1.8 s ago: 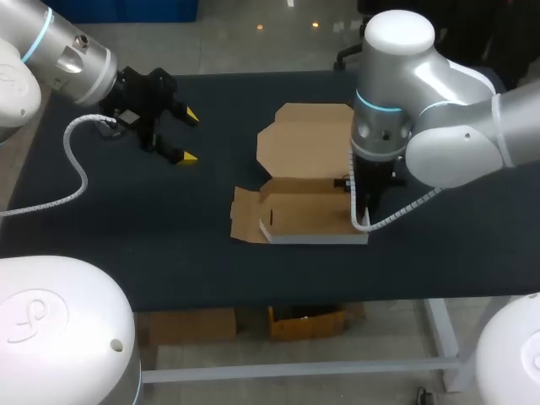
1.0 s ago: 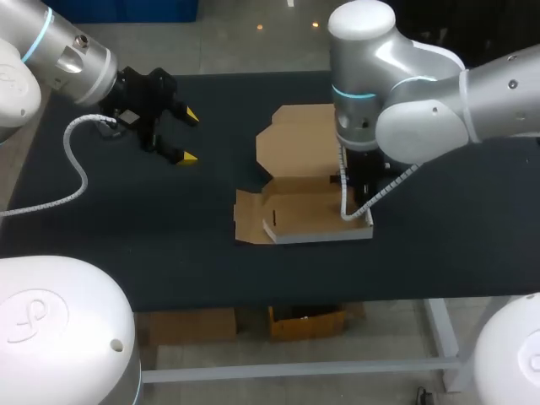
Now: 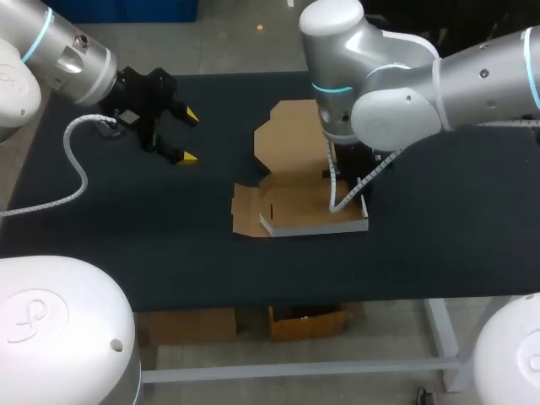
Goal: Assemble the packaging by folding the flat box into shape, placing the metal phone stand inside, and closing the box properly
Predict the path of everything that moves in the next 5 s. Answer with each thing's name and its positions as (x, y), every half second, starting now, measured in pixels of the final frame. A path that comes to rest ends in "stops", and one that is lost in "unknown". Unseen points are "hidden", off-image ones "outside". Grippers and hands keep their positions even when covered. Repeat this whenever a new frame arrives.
robot's left gripper: (190, 137) (190, 137) (190, 137) (190, 137) (190, 137) (190, 137) (190, 137) (199, 140) (198, 184) (197, 189) (195, 195)

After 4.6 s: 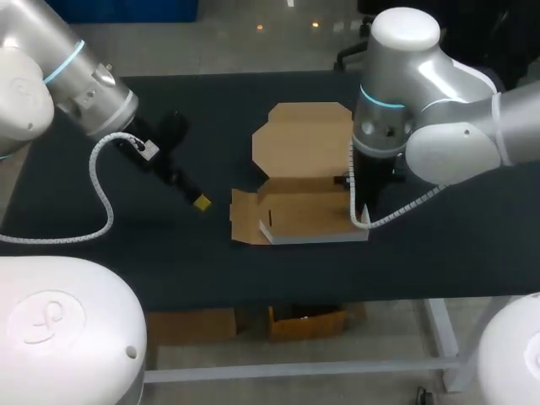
robot's left gripper: (195, 192) (198, 193) (194, 181) (200, 188) (200, 188) (200, 188) (200, 187) (198, 189) (199, 192) (203, 193) (206, 194)

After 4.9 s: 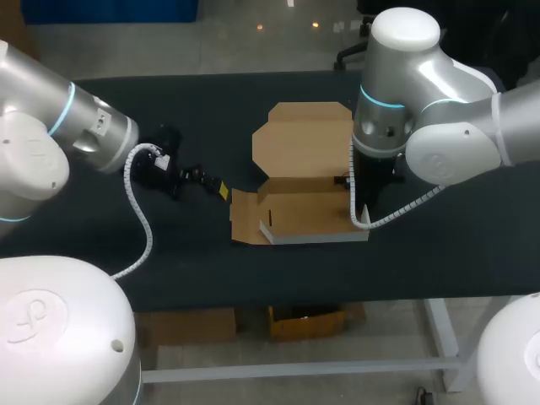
robot's left gripper: (205, 194) (208, 194) (211, 199) (222, 201) (234, 212) (242, 213) (249, 210) (256, 205) (262, 203) (261, 202) (242, 199)

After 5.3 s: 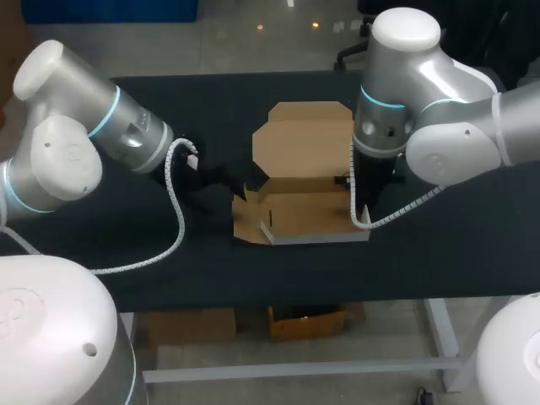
robot's left gripper: (227, 200) (211, 206) (217, 213) (233, 213) (248, 208) (260, 207) (267, 206) (272, 205) (271, 202) (271, 204) (272, 208)

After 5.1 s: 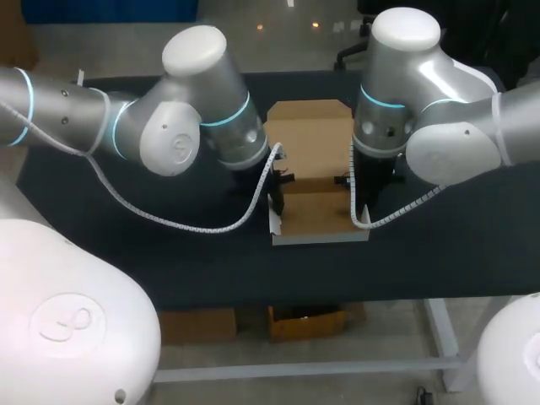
robot's right gripper: (367, 208) (367, 208) (367, 208) (363, 202) (370, 196) (385, 193) (403, 192) (421, 196) (425, 201) (449, 209) (467, 210)

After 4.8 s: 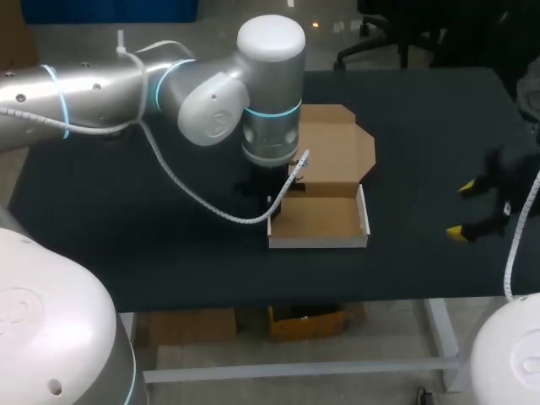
robot's left gripper: (269, 212) (265, 214) (266, 215) (265, 214) (268, 213) (272, 215) (275, 210) (270, 208) (250, 210) (223, 213) (208, 212)
robot's right gripper: (460, 210) (476, 210) (481, 211) (483, 211) (483, 211) (482, 211) (483, 211) (484, 212) (486, 215) (508, 222) (531, 224)

